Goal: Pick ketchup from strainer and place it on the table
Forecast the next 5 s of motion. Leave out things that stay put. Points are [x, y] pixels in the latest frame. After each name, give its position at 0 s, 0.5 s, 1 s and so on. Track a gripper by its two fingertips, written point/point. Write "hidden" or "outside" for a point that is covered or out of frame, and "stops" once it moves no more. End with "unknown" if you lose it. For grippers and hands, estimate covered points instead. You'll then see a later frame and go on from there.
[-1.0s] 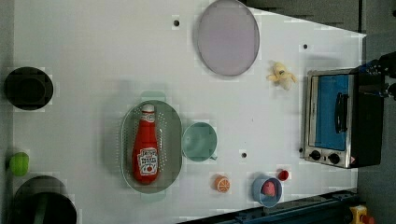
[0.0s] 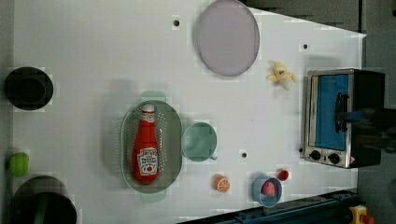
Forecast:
red ketchup bottle: [145, 147] [145, 147] [145, 147] [145, 147] [148, 150] [148, 148] [163, 144] [203, 129] [258, 103] [273, 98] [266, 107]
black robot gripper: [344, 136]/[338, 117] [279, 139]/[282, 127] [215, 143]/[227, 137] [150, 147]/[171, 147] [134, 155]/[157, 155] [135, 152]/[154, 153] [149, 149]/[171, 152] [188, 133]/[212, 137] [244, 105]/[268, 106] [261, 100]/[282, 100] [255, 108]/[275, 109]

